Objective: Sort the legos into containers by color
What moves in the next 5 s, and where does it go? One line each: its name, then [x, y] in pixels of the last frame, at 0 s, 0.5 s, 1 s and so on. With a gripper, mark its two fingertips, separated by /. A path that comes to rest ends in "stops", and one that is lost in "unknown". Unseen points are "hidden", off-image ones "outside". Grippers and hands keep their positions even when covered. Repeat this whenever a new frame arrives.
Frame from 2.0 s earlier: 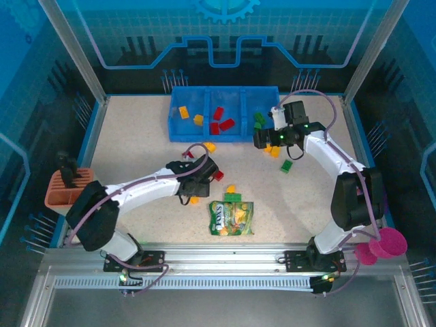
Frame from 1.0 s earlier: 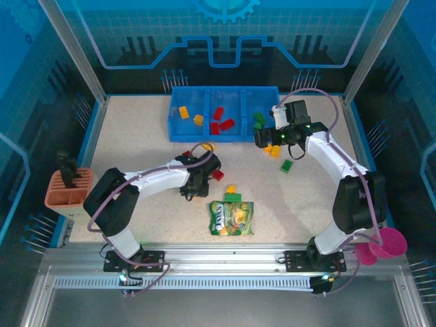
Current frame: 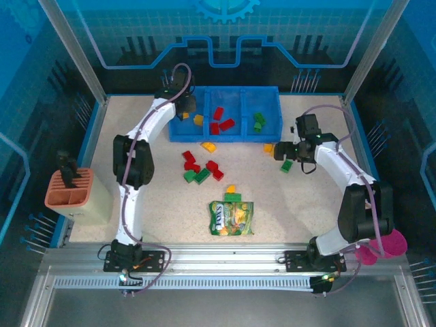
green lego brick: [286, 166] [286, 166] [286, 166] [290, 167] [291, 158] hidden hidden hidden hidden [261, 113] [261, 113]
robot's left gripper: [181, 106]/[190, 105] [186, 109]/[195, 108] [180, 97]/[198, 98] [161, 79]/[183, 79] [149, 104]/[172, 107] [146, 128]/[169, 131] [149, 127]/[172, 130] stops
robot's right gripper: [279, 155]/[301, 156] [281, 160]/[302, 163] [282, 161]/[300, 165] [284, 166]/[297, 169] [288, 167]/[295, 168] [267, 108]/[274, 106] [253, 109]/[260, 107] [254, 111]/[263, 109] [238, 135]/[261, 127] [225, 188]/[250, 186] [223, 195]/[248, 195]

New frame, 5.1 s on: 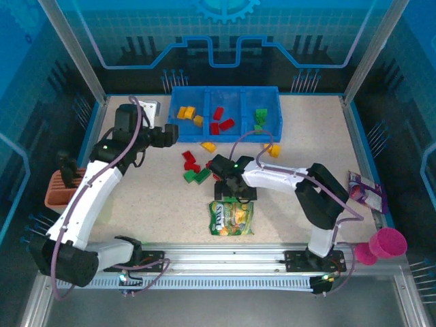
long green lego brick: [232, 198] [233, 198] [234, 198] hidden hidden hidden hidden hidden hidden [259, 116] [260, 117]
green lego brick: [260, 119] [260, 119] [260, 119] [260, 119] hidden [260, 119] [260, 119] [260, 119] [260, 119] [252, 118] [250, 121]
robot's right gripper: [223, 196]/[247, 197] [226, 200]/[240, 200] [232, 192]/[247, 189] [248, 135]/[263, 132] [245, 115]/[258, 113] [254, 106]/[267, 106] [250, 99]/[263, 99] [251, 100]/[264, 101] [251, 102]/[265, 102] [251, 101]/[265, 101] [249, 98]/[259, 97]

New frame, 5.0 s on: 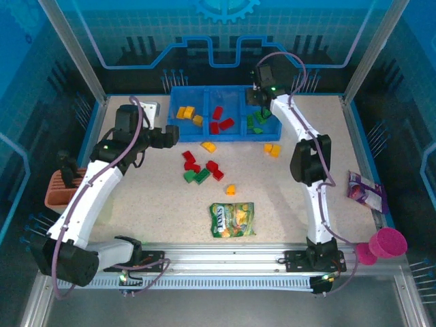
robot's right gripper: [249, 98]/[259, 97] [209, 144]/[218, 139] [200, 175]/[212, 168] [194, 181]/[209, 170] [195, 181]/[209, 169] [195, 183]/[208, 171] [194, 185]/[207, 172] [199, 184]/[207, 175] [201, 177]/[206, 172] [215, 145]/[222, 140] [196, 170]/[209, 155]

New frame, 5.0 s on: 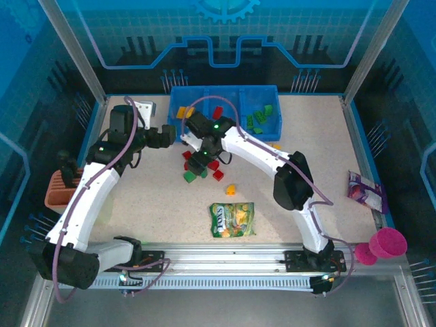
dark green lego brick: [202, 171] hidden hidden hidden hidden hidden hidden hidden [256, 105] stops
robot's right gripper: [196, 170]/[209, 156] [196, 178]/[205, 166] [198, 179]/[203, 173] [200, 175]/[204, 171] [213, 147]/[217, 143] [247, 114]/[251, 111] [251, 101]/[256, 99] [252, 102]/[259, 99] [247, 91]/[258, 86] [195, 143]/[208, 135] [183, 171]/[197, 163]

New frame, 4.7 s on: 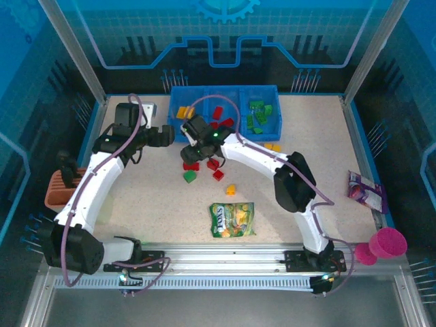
square green lego brick: [189, 176] [189, 176] [193, 180] [195, 182] [201, 185] hidden hidden [260, 123] hidden hidden hidden
robot's left gripper: [144, 130]/[169, 131] [142, 129]/[168, 131] [141, 129]/[167, 130] [141, 129]/[167, 130] [141, 129]/[166, 130] [151, 134]/[176, 137] [170, 162]/[192, 164] [175, 170]/[194, 172] [184, 170]/[190, 170] [193, 148]/[199, 149] [218, 111]/[224, 112]
robot's right gripper: [188, 158]/[201, 150] [180, 177]/[195, 168] [182, 183]/[194, 175] [184, 185]/[195, 178] [196, 185]/[202, 181] [245, 116]/[252, 113] [255, 109]/[261, 107] [249, 108]/[261, 104] [255, 104]/[269, 99] [259, 138]/[274, 133] [237, 166]/[250, 159]

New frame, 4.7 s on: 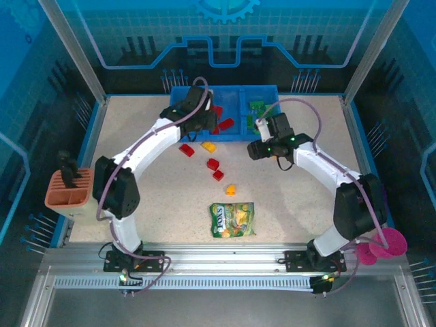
small red lego brick: [218, 175] hidden hidden hidden hidden hidden hidden [233, 131] hidden hidden hidden
robot's left gripper: [205, 119]/[212, 120] [221, 111]/[227, 112] [218, 108]/[232, 112] [212, 81]/[230, 85] [181, 90]/[204, 95] [154, 117]/[178, 121] [153, 120]/[177, 124] [152, 120]/[176, 124] [152, 120]/[177, 124] [149, 121]/[175, 125] [146, 123]/[172, 127]
robot's right gripper: [252, 150]/[266, 145] [227, 175]/[238, 166] [215, 185]/[226, 174] [213, 182]/[223, 173] [219, 179]/[223, 175] [228, 137]/[233, 133] [223, 118]/[229, 114] [218, 129]/[229, 121] [208, 161]/[220, 149] [211, 171]/[220, 161] [217, 159]/[221, 155]

